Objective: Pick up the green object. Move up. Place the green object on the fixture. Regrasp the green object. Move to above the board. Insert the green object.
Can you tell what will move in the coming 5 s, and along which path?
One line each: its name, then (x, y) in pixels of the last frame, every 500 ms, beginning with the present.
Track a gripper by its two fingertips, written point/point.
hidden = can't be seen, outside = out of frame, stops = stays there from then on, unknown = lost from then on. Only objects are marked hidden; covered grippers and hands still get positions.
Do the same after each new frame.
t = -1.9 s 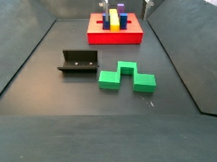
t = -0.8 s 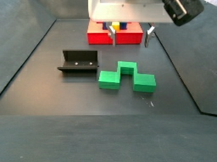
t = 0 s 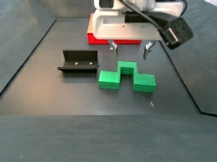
green arch-shaped block: (127, 77) (127, 77) (127, 77) (127, 76) (125, 75) (124, 74) (123, 70) (124, 63) (119, 53) (106, 38) (95, 34)
gripper: (116, 57)/(142, 58) (111, 62)/(136, 64) (112, 66)/(136, 67) (113, 68)/(137, 69) (119, 66)/(129, 67) (118, 64)/(129, 65) (117, 64)/(128, 65) (119, 53)/(130, 53) (110, 43)/(122, 43) (100, 25)/(113, 26) (92, 18)/(104, 20)

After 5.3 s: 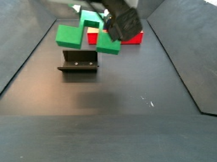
green arch-shaped block: (88, 32) (82, 38) (77, 44) (76, 48) (77, 49) (77, 50) (77, 53) stops
gripper: (84, 18)/(97, 20) (77, 21)/(89, 23) (71, 29)/(83, 30) (70, 32)/(82, 33) (71, 34)/(82, 35) (71, 36)/(82, 37) (73, 40)/(84, 41) (60, 33)/(85, 35) (54, 27)/(80, 28) (53, 29)/(80, 28) (54, 28)/(81, 26)

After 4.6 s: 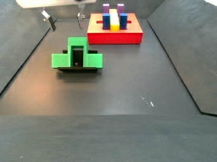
gripper: (53, 29)/(79, 27) (54, 28)/(81, 26) (58, 25)/(85, 23) (62, 26)/(89, 25) (57, 25)/(84, 26) (59, 30)/(84, 31) (63, 39)/(88, 39) (66, 42)/(90, 42) (67, 46)/(91, 46) (75, 46)/(85, 46) (74, 47)/(85, 47)

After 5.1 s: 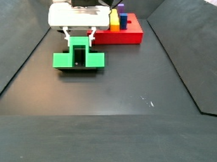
green arch-shaped block: (79, 52) (77, 51) (68, 18) hidden hidden hidden hidden hidden hidden hidden (114, 1)
gripper: (74, 47)/(85, 47) (72, 45)/(83, 45) (64, 10)/(77, 11) outside outside outside outside outside outside outside outside

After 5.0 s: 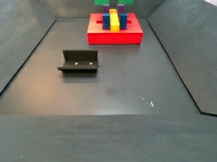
green arch-shaped block: (114, 1) (109, 1) (109, 3) (109, 3) (111, 4) (112, 4) (113, 5) (114, 5) (115, 6) stops

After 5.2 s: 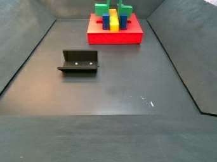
green arch-shaped block: (114, 7) (115, 9) (115, 11) (115, 11) (114, 10) (114, 9) (113, 10) stops
gripper: outside (111, 1)/(119, 1) (109, 2)/(117, 3) (110, 3)/(118, 4) (108, 1)/(117, 2) (109, 1)/(117, 1) (109, 4)/(117, 4) stops

